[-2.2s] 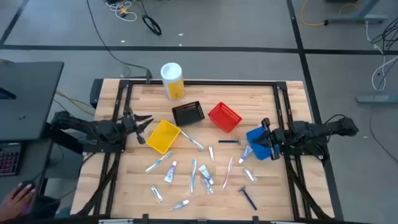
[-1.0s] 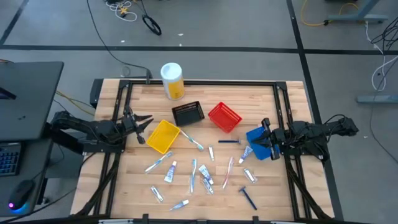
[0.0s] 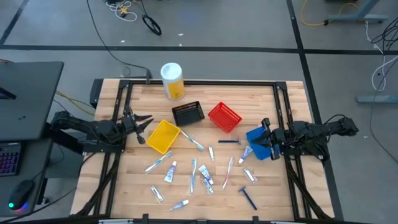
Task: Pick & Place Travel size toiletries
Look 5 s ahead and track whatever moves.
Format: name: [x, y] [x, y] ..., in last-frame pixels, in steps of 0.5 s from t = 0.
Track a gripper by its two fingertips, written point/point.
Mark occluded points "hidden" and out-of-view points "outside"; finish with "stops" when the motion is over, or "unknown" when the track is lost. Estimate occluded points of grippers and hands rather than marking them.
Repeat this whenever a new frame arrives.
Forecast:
robot's left gripper: [152, 116]/[154, 119] [152, 116]/[154, 119] [152, 116]/[154, 119] [152, 116]/[154, 119] [152, 116]/[154, 119] [152, 116]/[154, 119] [152, 116]/[154, 119] [152, 116]/[154, 119] [152, 118]/[153, 121] [156, 116]/[157, 121] [170, 127]/[171, 133]
robot's right gripper: [251, 142]/[251, 142] [251, 142]/[251, 142] [251, 142]/[251, 142] [251, 142]/[251, 142] [251, 142]/[251, 142] [251, 142]/[251, 142] [251, 142]/[251, 142] [252, 139]/[252, 139] [258, 114]/[258, 113] [267, 100]/[267, 100] [251, 115]/[251, 115]

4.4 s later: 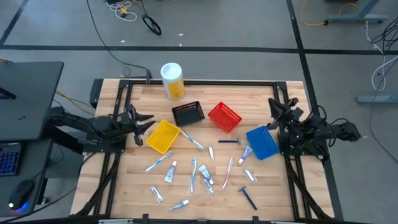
wrapped white and blue toothbrush: [159, 162] [159, 162] [159, 162] [159, 162] [159, 162] [159, 162] [164, 162] [168, 158] [168, 142] [168, 128] [168, 130]
robot's left gripper: [154, 116]/[156, 121] [168, 123]/[169, 129] [168, 143]/[169, 149] [152, 160]/[154, 164] [152, 161]/[155, 168] [153, 161]/[156, 166] [155, 166]/[155, 167] [169, 162]/[169, 163] [166, 136]/[166, 136] [163, 133]/[164, 135] [163, 135]/[167, 139]
robot's right gripper: [268, 99]/[269, 99] [254, 110]/[254, 110] [250, 116]/[250, 116] [249, 120]/[249, 120] [245, 125]/[245, 123] stops

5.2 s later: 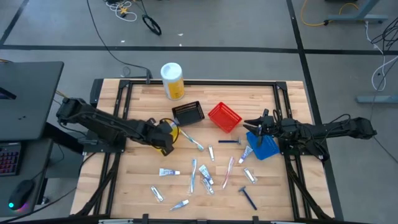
small toothpaste tube: [169, 172] hidden hidden hidden hidden hidden hidden hidden hidden [190, 115] [190, 115]
robot's left gripper: [166, 133]/[170, 139] [181, 145]/[183, 150] [181, 166]/[181, 174] [174, 170]/[175, 177] [174, 172]/[174, 177] [176, 172]/[176, 175] [187, 164]/[187, 167] [202, 134]/[202, 137] [193, 109]/[194, 112] stops

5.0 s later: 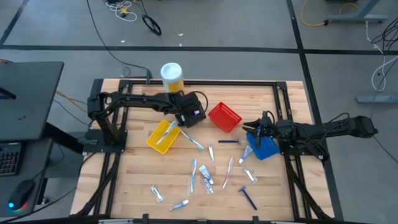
dark blue razor: [230, 141] [230, 141] [230, 141] [230, 141] [230, 141] [230, 141] [230, 141] [230, 141] [229, 141] [229, 140] [222, 143]
robot's left gripper: [191, 108]/[193, 113] [174, 110]/[176, 114] [167, 122]/[169, 126] [176, 125]/[177, 129] stops
robot's right gripper: [242, 127]/[243, 124] [242, 131]/[242, 128] [238, 133]/[238, 130] [224, 145]/[224, 142] [223, 147]/[223, 144] [224, 145]/[224, 142] [223, 146]/[223, 142] [218, 145]/[218, 141] [225, 144]/[225, 141] [226, 145]/[227, 142] [225, 146]/[225, 145]

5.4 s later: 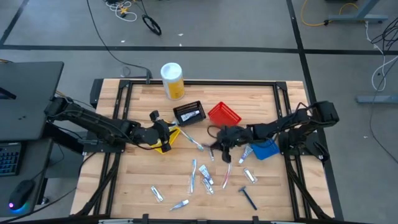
dark blue razor: [213, 147] [220, 120] [223, 118] stops
robot's right gripper: [211, 146]/[211, 145] [223, 114]/[224, 112] [225, 117]/[227, 115] [215, 121]/[217, 117] [214, 147]/[216, 143] [210, 149]/[212, 145] [210, 149]/[213, 146] [212, 147]/[214, 145] [228, 138]/[230, 137] [258, 134]/[260, 134] [259, 139]/[263, 137]

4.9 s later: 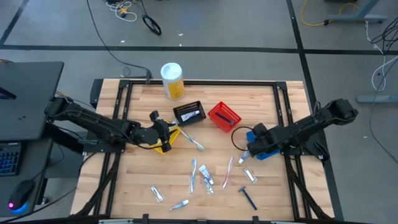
wrapped white and green toothbrush: [192, 140] [192, 140] [192, 140] [192, 140] [192, 140] [192, 140] [192, 140] hidden [195, 133] [177, 131] [165, 128]
robot's left gripper: [176, 125]/[177, 129] [176, 125]/[177, 129] [183, 138]/[184, 143] [197, 153]/[197, 158] [203, 144]/[203, 150] [196, 139]/[194, 146] [195, 141]/[194, 144] [204, 133]/[204, 134] [196, 131]/[196, 131] [178, 129]/[178, 130] [166, 120]/[167, 121]
robot's right gripper: [260, 139]/[263, 137] [251, 137]/[254, 135] [227, 138]/[229, 135] [223, 139]/[224, 135] [222, 132]/[223, 128] stops

